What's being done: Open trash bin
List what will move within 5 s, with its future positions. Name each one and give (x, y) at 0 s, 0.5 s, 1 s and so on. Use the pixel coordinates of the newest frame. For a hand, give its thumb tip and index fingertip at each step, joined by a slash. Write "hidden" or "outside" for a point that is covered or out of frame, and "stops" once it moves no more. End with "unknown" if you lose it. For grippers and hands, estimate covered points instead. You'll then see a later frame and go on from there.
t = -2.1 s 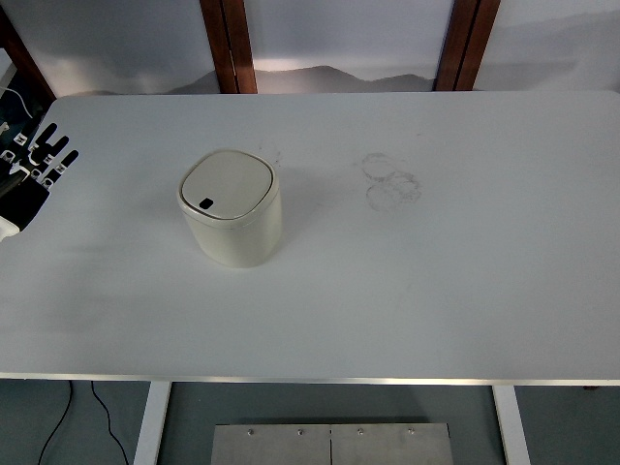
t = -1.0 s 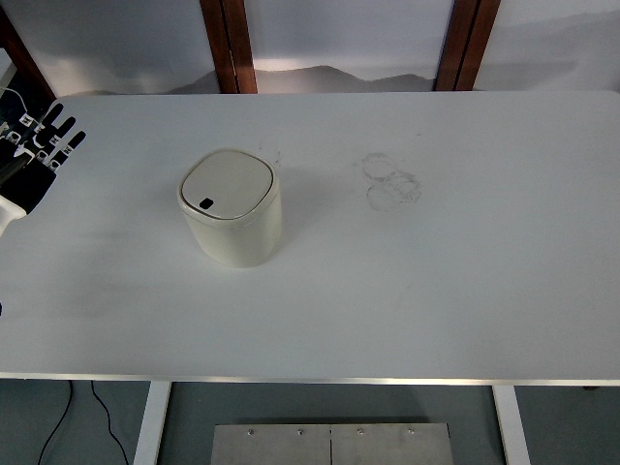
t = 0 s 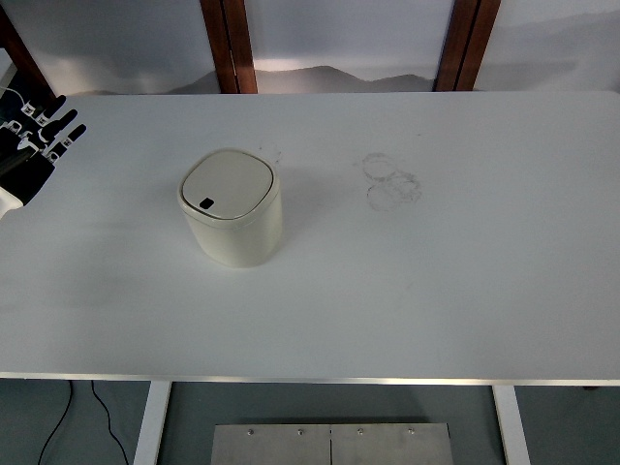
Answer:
black and white robot hand: (62, 122)/(49, 88) (83, 121)/(70, 77) (138, 120)/(128, 53) (190, 139)/(206, 52) (182, 170)/(218, 81) (190, 196)/(244, 109) (196, 186)/(255, 99) (195, 183)/(250, 97) (181, 184)/(233, 99) (175, 187)/(232, 105) (179, 189)/(237, 109)

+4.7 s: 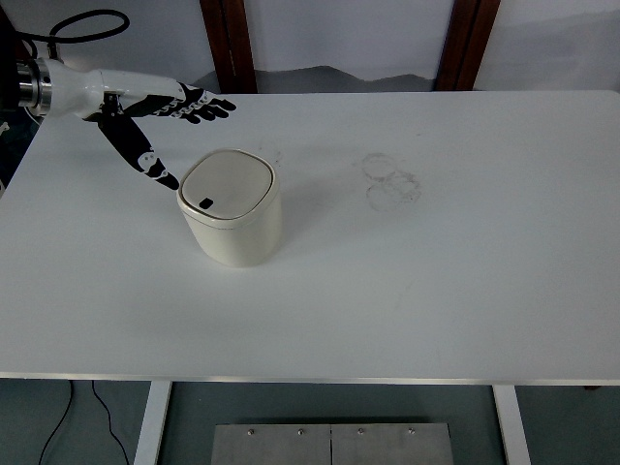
black and white robot hand: (177, 188)/(235, 108) (180, 189)/(238, 109) (180, 194)/(239, 116) (173, 203)/(237, 128) (175, 197)/(241, 121) (167, 201)/(231, 126) (150, 203)/(214, 130) (140, 177)/(204, 102) (154, 177)/(217, 99) (159, 209)/(221, 137) (173, 225)/(236, 155)

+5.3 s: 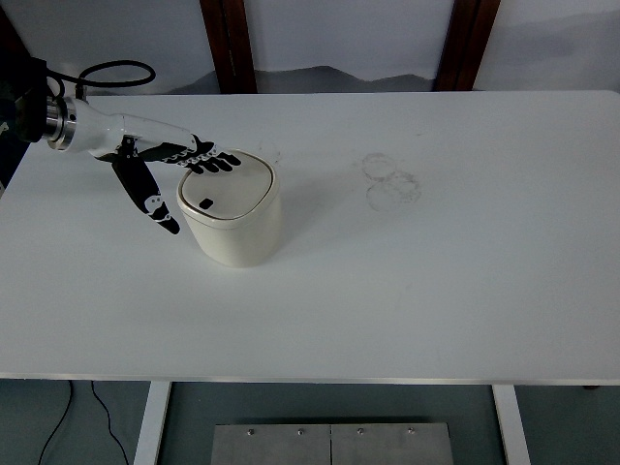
black and white robot hand: (177, 232)/(240, 163) (177, 239)/(239, 172) (180, 243)/(242, 177) (182, 243)/(244, 177) (181, 242)/(244, 176) (186, 249)/(249, 183) (188, 248)/(252, 182) (190, 239)/(254, 171) (189, 240)/(253, 170) (186, 248)/(251, 179) (187, 258)/(251, 190)

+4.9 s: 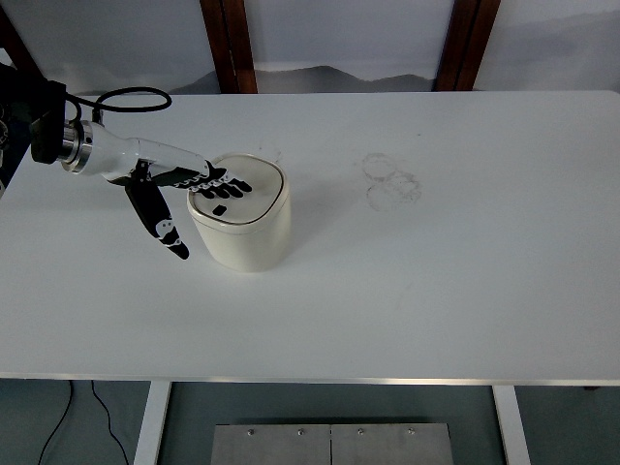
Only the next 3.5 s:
cream trash bin with hinged lid: (240, 212) (240, 212) (240, 212) (240, 208) (240, 200) stops
black and white robot hand: (187, 258)/(251, 190) (188, 260)/(252, 192) (189, 245)/(253, 176) (194, 195)/(248, 121) (187, 123)/(218, 49) (153, 76)/(159, 15) (108, 77)/(98, 32) (61, 110)/(58, 81)

